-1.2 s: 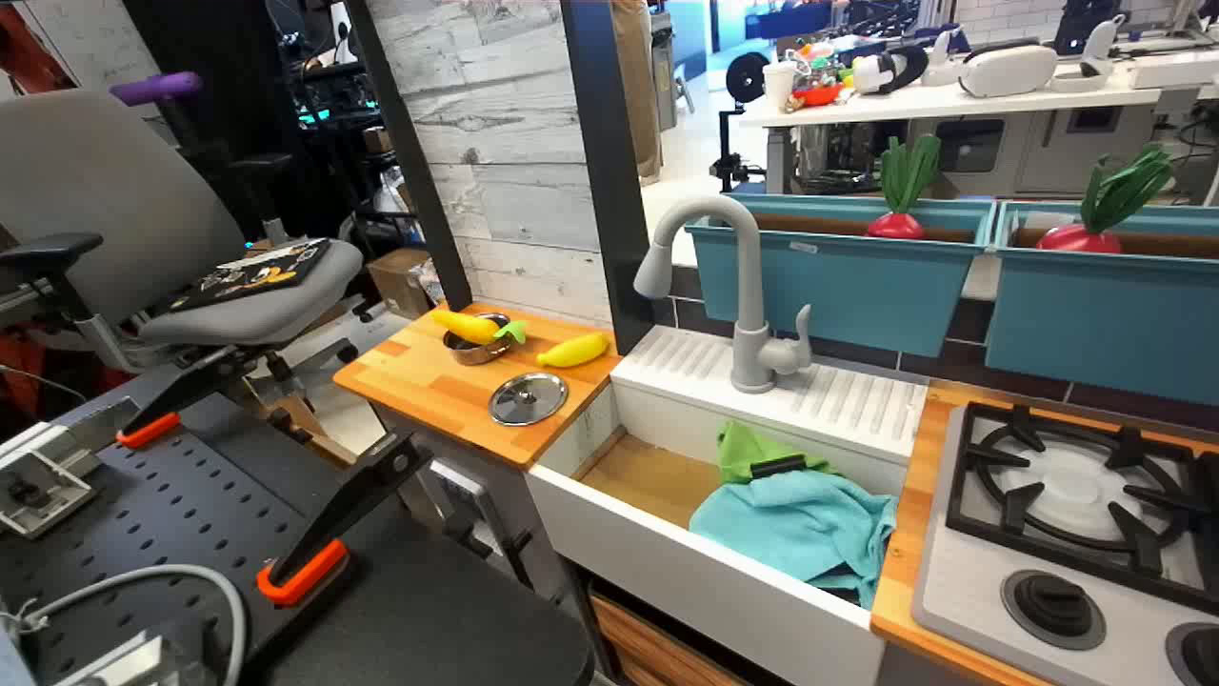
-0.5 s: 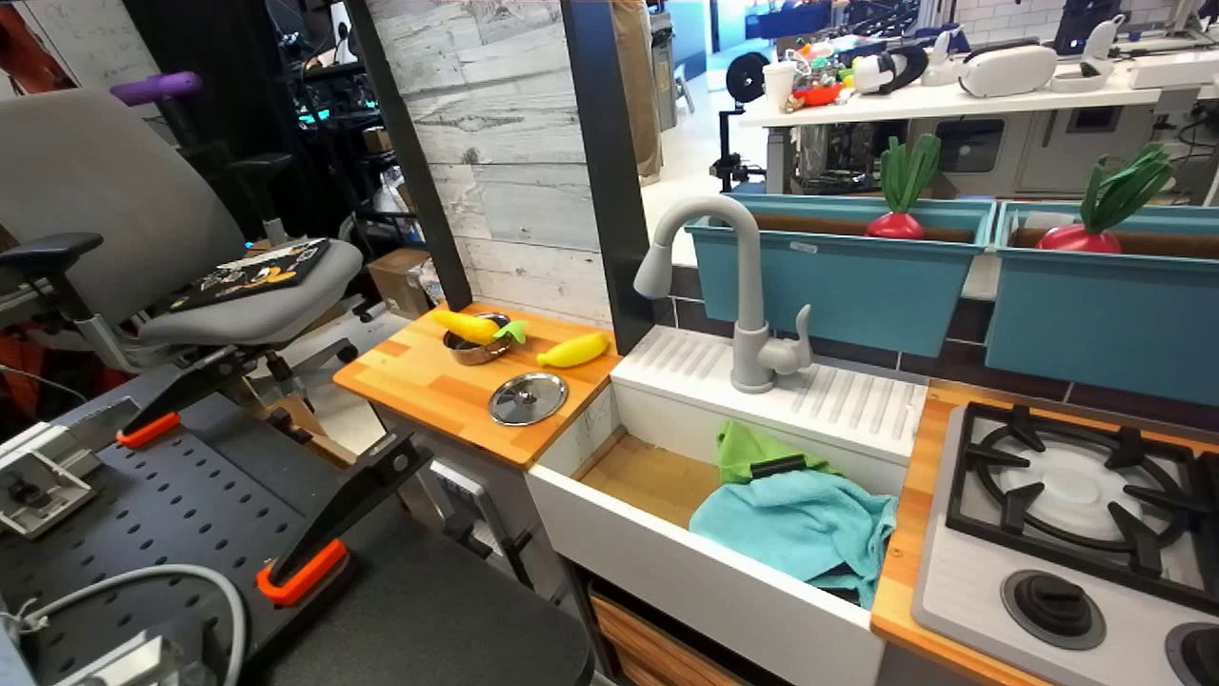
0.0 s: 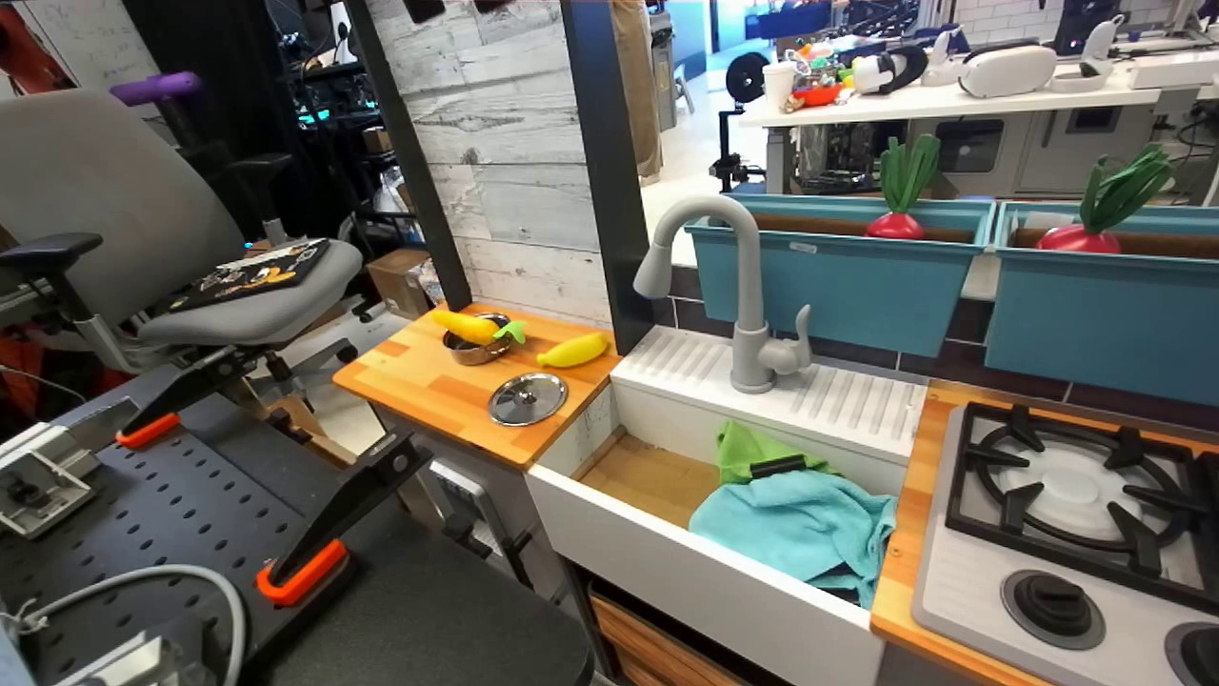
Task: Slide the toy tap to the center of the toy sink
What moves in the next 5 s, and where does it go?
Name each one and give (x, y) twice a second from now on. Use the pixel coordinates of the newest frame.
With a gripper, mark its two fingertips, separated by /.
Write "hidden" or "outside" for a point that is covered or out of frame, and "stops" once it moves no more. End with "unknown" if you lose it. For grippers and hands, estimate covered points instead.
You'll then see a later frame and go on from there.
gripper: (502, 13)/(439, 25) (609, 163)/(559, 138) (674, 217)/(631, 180) (693, 242)/(652, 202) (681, 251)/(653, 224) (670, 245)/(666, 242) (672, 254)/(668, 250) (683, 264)/(678, 261) (705, 277)/(699, 274) (741, 286)/(700, 274) (832, 276)/(717, 265)

